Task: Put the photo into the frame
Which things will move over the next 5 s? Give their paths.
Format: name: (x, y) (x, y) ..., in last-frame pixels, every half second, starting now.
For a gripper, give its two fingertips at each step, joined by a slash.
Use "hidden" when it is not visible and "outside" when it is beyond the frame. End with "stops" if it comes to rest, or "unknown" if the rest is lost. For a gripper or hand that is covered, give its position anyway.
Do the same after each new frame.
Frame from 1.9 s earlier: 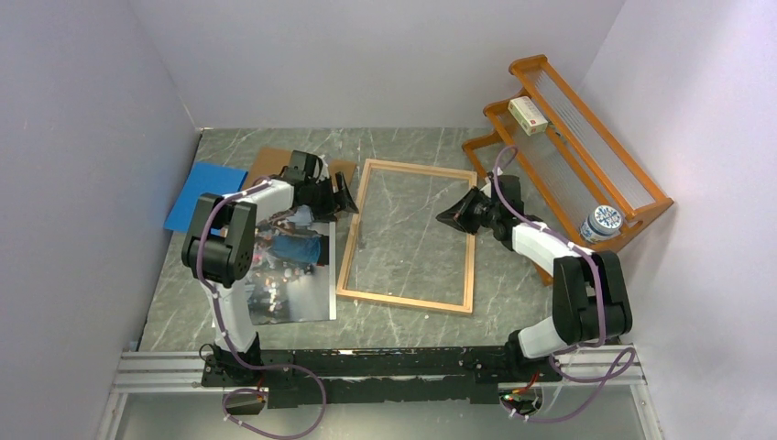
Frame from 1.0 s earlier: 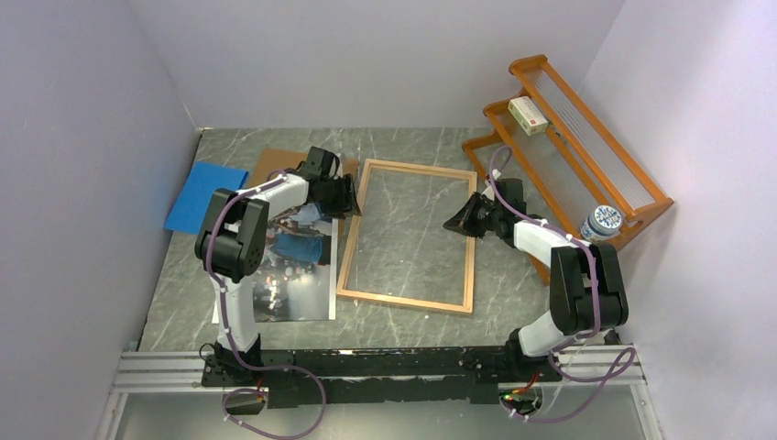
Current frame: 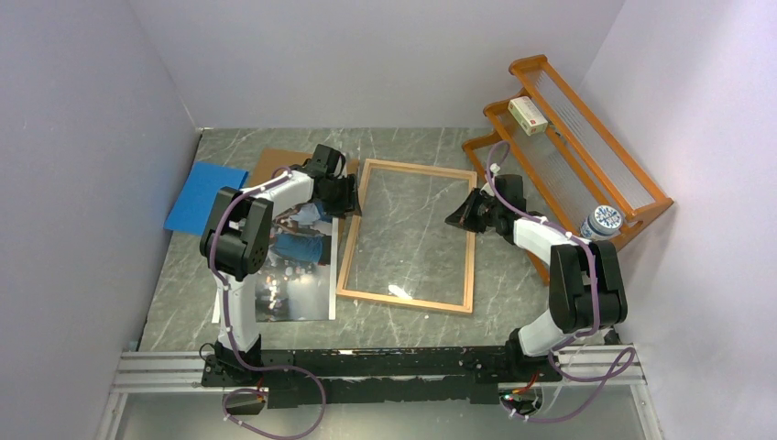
robot's left gripper: (345, 218)/(361, 215) (346, 218)/(360, 215) (345, 217)/(362, 215) (345, 217)/(368, 214) (346, 219)/(368, 215) (348, 230)/(369, 225) (340, 234)/(365, 229) (310, 214)/(338, 208) (278, 231)/(294, 223) (276, 239)/(290, 233) (276, 238)/(288, 232)
robot's right gripper: (448, 220)/(448, 220) (445, 222)/(447, 223) (438, 212)/(456, 222) (454, 213)/(482, 227) (453, 222)/(481, 235) (446, 222)/(471, 232) (447, 207)/(474, 217) (399, 207)/(422, 215) (328, 256)/(346, 260) (311, 255)/(333, 260) (316, 262)/(339, 266)

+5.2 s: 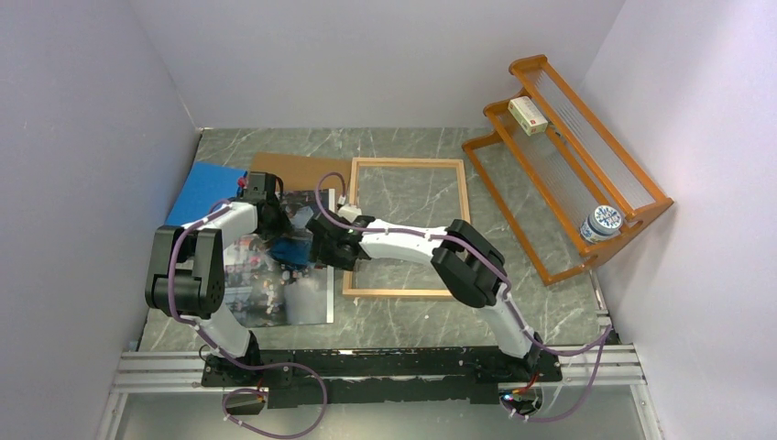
printed photo: (276, 256) (276, 256) (274, 256) (272, 255) (272, 256) (278, 253) (291, 248) (302, 250) (313, 252) (317, 250) (318, 227)
robot's left gripper: (274, 238)/(286, 232) (275, 239)/(288, 231) (276, 239)/(288, 231) (276, 239)/(287, 232) (276, 239)/(287, 232) (277, 241)/(290, 232) (285, 210)/(310, 195) (320, 204)/(343, 193) (322, 205)/(334, 198) (326, 202)/(326, 202) (326, 185)/(326, 185)
robot's right gripper: (315, 260)/(337, 266) (317, 262)/(331, 266) (324, 264)/(331, 266) (317, 261)/(321, 262) (314, 266)/(320, 269) (319, 263)/(319, 263) (335, 251)/(335, 251) (347, 251)/(347, 251) (348, 251)/(348, 251) (350, 251)/(356, 249) (354, 224)/(381, 214)

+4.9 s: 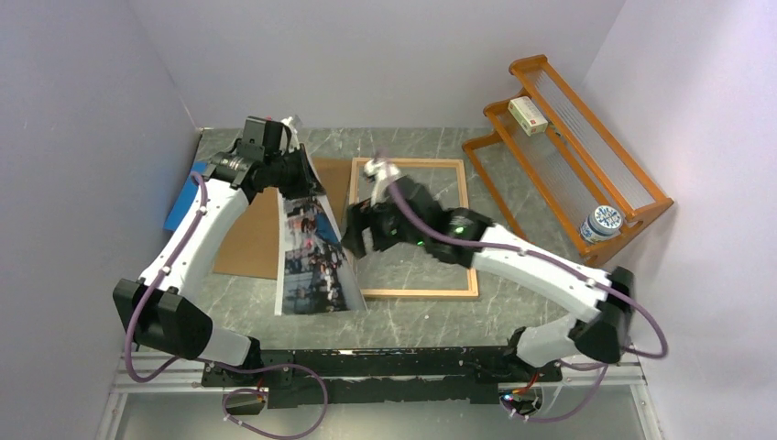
printed photo: (313, 231) (352, 195) (386, 190) (395, 208) (390, 220) (400, 223) (411, 224) stops
robot's left gripper: (324, 191)/(324, 191) (352, 171)/(352, 171) (354, 160)/(354, 160) (351, 190)/(351, 190) (357, 174)/(357, 174) (365, 186)/(365, 186) (376, 182)/(377, 182) (374, 191)/(376, 188) (352, 187)/(371, 177) (303, 184)/(329, 176) (236, 190)/(262, 177)
robot's right gripper: (343, 240)/(371, 227) (420, 178)/(446, 184) (453, 183)/(480, 197) (465, 197)/(491, 212) (466, 200)/(492, 216) (466, 205)/(491, 221) (465, 211)/(490, 226) (464, 212)/(488, 228) (462, 212)/(486, 227) (449, 210)/(470, 223) (357, 224)/(378, 233)

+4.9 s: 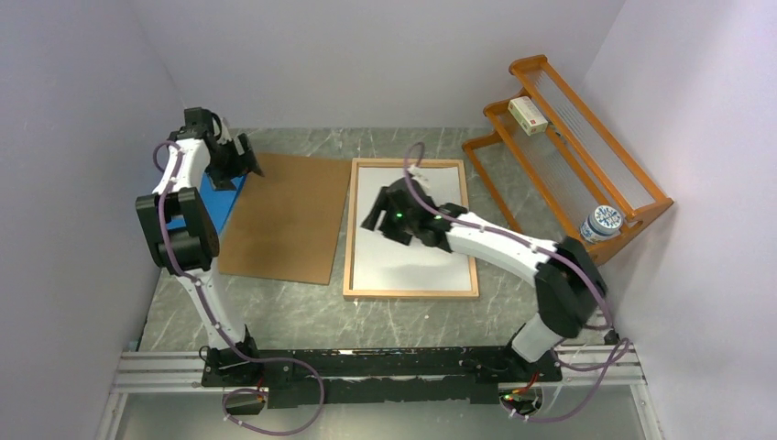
brown backing board: (287, 216) (287, 216) (287, 216) (287, 216) (287, 216) (288, 215) (288, 213) (305, 202) (334, 214) stops
robot's left gripper: (238, 188)/(263, 175) (228, 233)/(255, 218) (218, 255)/(246, 240) (211, 248)/(239, 233) (218, 247)/(240, 229) (224, 245)/(242, 226) (225, 244)/(242, 225) (249, 244)/(266, 226) (279, 256)/(297, 238) (269, 248)/(289, 230) (275, 249)/(293, 230)
robot's right gripper: (365, 224)/(386, 233) (319, 234)/(342, 243) (316, 246)/(340, 253) (313, 246)/(339, 253) (313, 245)/(339, 253) (313, 245)/(336, 254) (312, 240)/(334, 245) (328, 214)/(351, 221) (373, 230)/(394, 238) (379, 223)/(402, 231) (369, 222)/(388, 230)

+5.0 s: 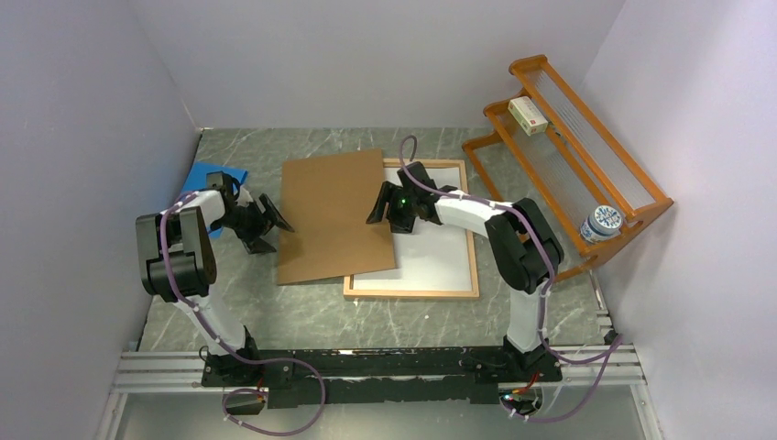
brown backing board: (334, 215) (328, 210) (323, 205) (322, 202) (319, 197) (318, 192) (326, 191) (333, 191) (328, 171) (280, 165) (259, 193)
robot's left gripper: (275, 249)/(293, 230) (275, 249)/(293, 230) (273, 249)/(291, 230) (273, 249)/(292, 230) (273, 250)/(292, 231) (271, 249)/(291, 228) (284, 240)/(298, 220) (294, 215)/(298, 206) (286, 174)/(286, 174) (245, 159)/(245, 159) (235, 181)/(235, 181)
robot's right gripper: (368, 222)/(386, 229) (366, 212)/(370, 213) (358, 210)/(366, 213) (353, 201)/(365, 202) (349, 183)/(358, 183) (356, 181)/(357, 182) (369, 175)/(369, 175) (382, 176)/(383, 176) (388, 175)/(398, 186) (399, 160)/(426, 168) (311, 244)/(338, 216)

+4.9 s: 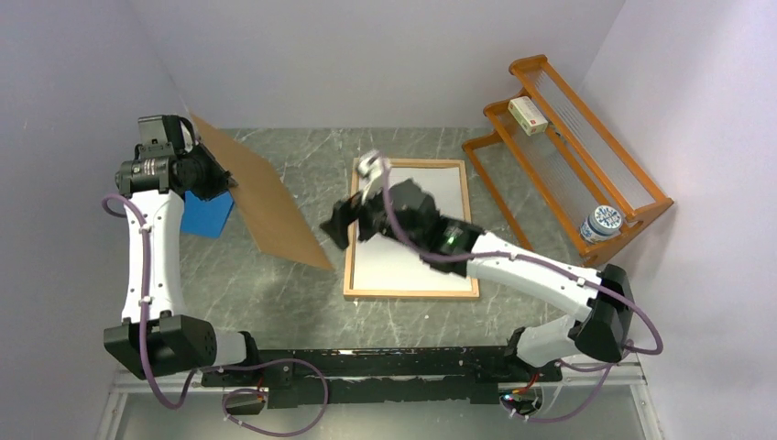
brown backing board: (260, 194) (252, 187) (253, 187) (265, 194) (301, 198) (331, 187) (340, 172) (342, 162) (342, 150) (345, 152) (356, 173)
robot's left gripper: (235, 182)/(235, 182) (235, 177)/(235, 177) (235, 177)/(235, 176) (228, 181)/(246, 162) (217, 171)/(244, 144) (244, 202)/(266, 178) (282, 217)/(292, 192) (303, 193)/(304, 178) (300, 154)/(300, 154) (306, 144)/(306, 144) (312, 160)/(312, 160)
robot's right gripper: (321, 224)/(351, 203) (286, 268)/(306, 233) (283, 238)/(290, 228) (292, 230)/(292, 230) (322, 196)/(322, 195) (369, 174)/(370, 174) (397, 164)/(397, 164) (405, 167)/(405, 167) (410, 162)/(412, 181) (426, 201)/(442, 211) (431, 171)/(452, 177)

